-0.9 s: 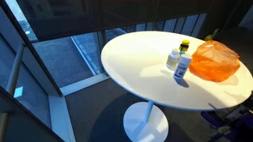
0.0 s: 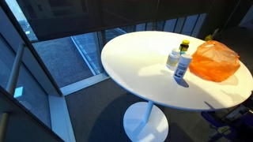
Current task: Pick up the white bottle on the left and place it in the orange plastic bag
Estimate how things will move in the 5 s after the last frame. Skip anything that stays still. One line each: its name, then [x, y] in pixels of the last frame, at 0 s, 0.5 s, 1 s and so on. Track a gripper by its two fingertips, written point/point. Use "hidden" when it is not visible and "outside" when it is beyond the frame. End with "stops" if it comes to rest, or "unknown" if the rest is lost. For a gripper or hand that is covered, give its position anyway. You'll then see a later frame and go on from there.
tall white bottle with dark label: [183, 67] [183, 67] [183, 67] [183, 67] [183, 67] [183, 67] [183, 67] [182, 67] [180, 67] [181, 58] [190, 42]
gripper: outside outside [216, 17]/[202, 19] [216, 32]/[205, 36] [216, 34]/[206, 39] [208, 44]/[200, 50] [198, 50]/[191, 56] [192, 56]/[186, 62] [187, 60]/[185, 63] [186, 53]/[184, 55] [196, 35]/[193, 36]

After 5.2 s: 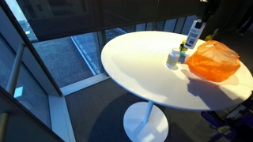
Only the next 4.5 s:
tall white bottle with dark label: [195, 34] [206, 29] [211, 35] [211, 44] [205, 47] [202, 51] stops
gripper: [202, 27]/[198, 28] [213, 21]/[208, 22] [220, 29]/[215, 29] [218, 37]/[213, 38] [210, 42]/[206, 43] [208, 45]/[203, 46] [209, 45]/[201, 46] [217, 37]/[206, 39] [223, 23]/[211, 25] outside/[216, 1]

